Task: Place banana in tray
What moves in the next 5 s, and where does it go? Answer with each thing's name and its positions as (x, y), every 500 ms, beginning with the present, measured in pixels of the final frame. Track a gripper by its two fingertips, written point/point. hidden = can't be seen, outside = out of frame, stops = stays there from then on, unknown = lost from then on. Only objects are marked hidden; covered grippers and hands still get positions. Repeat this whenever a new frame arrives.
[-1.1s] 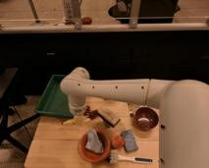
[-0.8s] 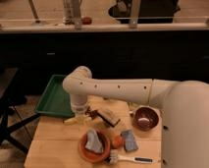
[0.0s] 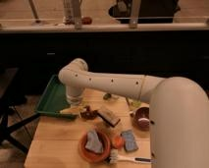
yellow banana: (73, 111) (70, 108) (66, 107) (64, 106) (62, 105) (62, 103) (62, 102) (63, 102) (63, 102) stops
robot's right gripper: (75, 111)/(75, 110) (71, 108)/(71, 107) (68, 107)/(68, 106) (65, 106)/(65, 105) (63, 105)/(63, 104) (62, 103)/(62, 102) (64, 102)/(64, 101) (64, 102)/(64, 101) (64, 102)/(64, 101) (65, 103)/(65, 101) (65, 104)/(65, 100)

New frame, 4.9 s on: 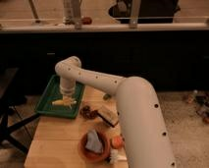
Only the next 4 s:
robot's right gripper: (65, 104)/(65, 101) (66, 105)/(66, 100) (66, 107)/(66, 98) (66, 107)/(66, 98) (67, 106)/(66, 100) (67, 107)/(67, 99) stops

